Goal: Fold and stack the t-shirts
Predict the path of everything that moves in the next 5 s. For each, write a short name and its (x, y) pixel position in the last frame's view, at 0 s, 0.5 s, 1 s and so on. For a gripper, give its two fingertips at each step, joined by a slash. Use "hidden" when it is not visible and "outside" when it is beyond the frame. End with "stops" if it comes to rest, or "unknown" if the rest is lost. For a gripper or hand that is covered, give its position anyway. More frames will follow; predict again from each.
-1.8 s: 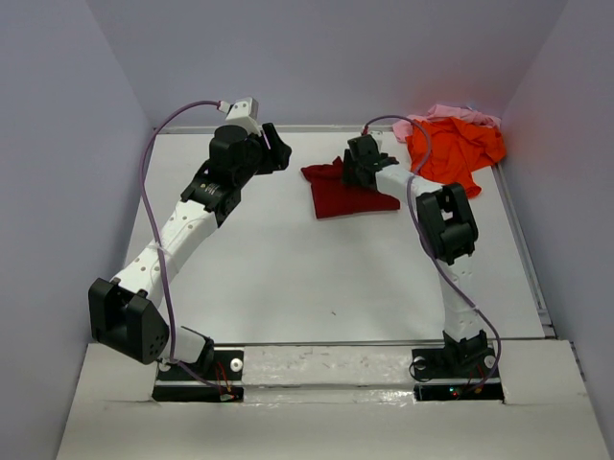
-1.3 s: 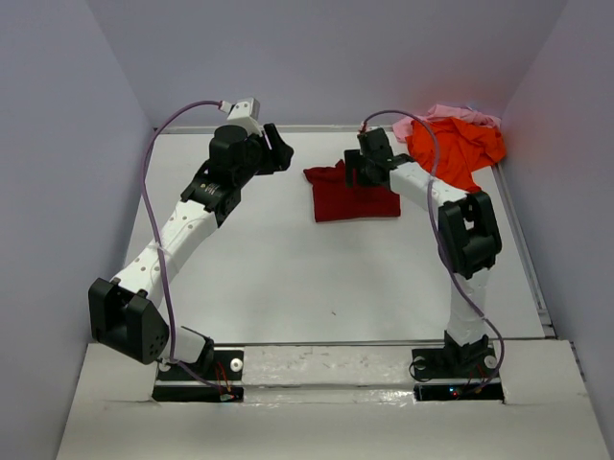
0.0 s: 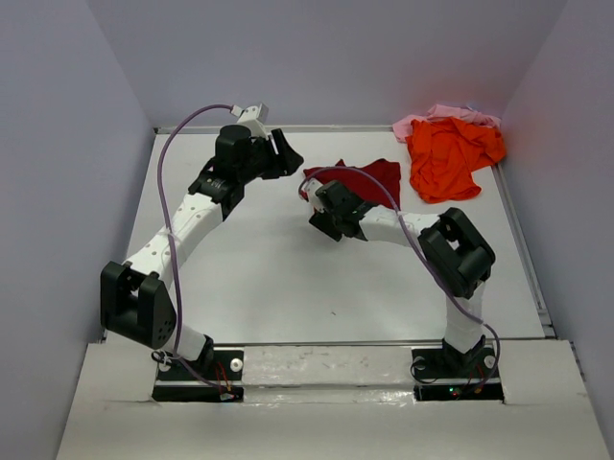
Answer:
robot's left gripper: (286, 160)/(303, 159) (286, 160)/(302, 159) (280, 199)/(294, 192) (289, 223)/(308, 213) (303, 221)/(316, 208) (304, 221)/(312, 206) (306, 209)/(313, 194) (312, 197)/(320, 183) (309, 207)/(321, 192) (317, 208)/(330, 193) (320, 202)/(333, 189)
robot's right gripper: (337, 226)/(353, 204) (336, 213)/(336, 213) (339, 215)/(340, 215) (338, 210)/(338, 210) stops

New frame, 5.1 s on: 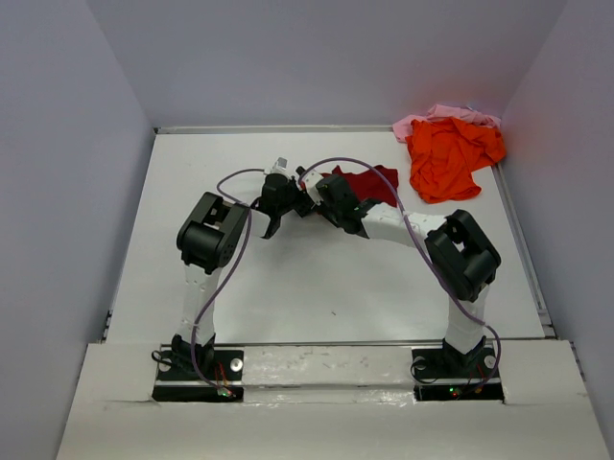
dark red folded t-shirt: (356, 190) (355, 190) (346, 179) (282, 159) (256, 156) (222, 154) (202, 156) (194, 158) stops
robot's left gripper: (320, 201)/(333, 187) (330, 196)/(330, 196) (315, 170)/(315, 170) (252, 154)/(252, 154) (225, 160)/(225, 160) (190, 160)/(190, 160) (168, 164)/(169, 163) (157, 167)/(171, 159) (159, 126)/(174, 117) (194, 158)/(207, 149) (189, 163)/(203, 155)
robot's right gripper: (336, 210)/(337, 209) (338, 211)/(339, 210) (330, 238)/(357, 224) (316, 269)/(343, 254) (309, 276)/(334, 261) (305, 276)/(329, 260) (304, 279)/(328, 262) stops

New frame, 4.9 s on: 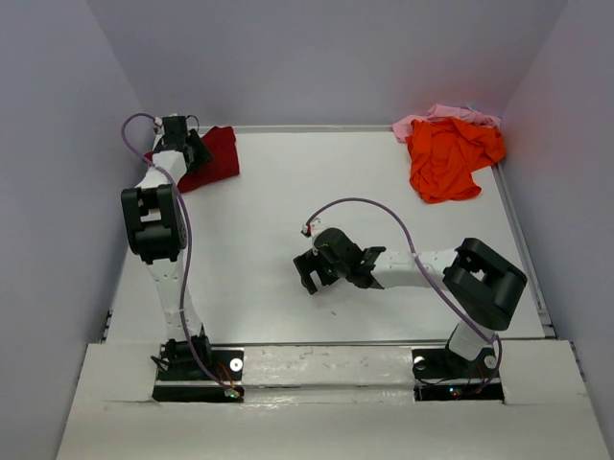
robot's left gripper: (194, 168)/(208, 160) (177, 161)/(191, 152) (165, 167)/(180, 158) (161, 180)/(176, 170) (161, 176)/(175, 167) (166, 162)/(181, 153) (166, 162)/(181, 152) (145, 109)/(164, 97) (237, 141)/(259, 137) (293, 185)/(316, 191) (272, 171)/(297, 176)
robot's right gripper: (302, 282)/(326, 266) (302, 283)/(326, 266) (303, 284)/(326, 267) (303, 284)/(326, 267) (303, 284)/(326, 267) (303, 284)/(326, 267) (301, 284)/(324, 267) (302, 281)/(326, 265) (310, 276)/(336, 261) (314, 243)/(341, 231) (347, 157)/(377, 154)

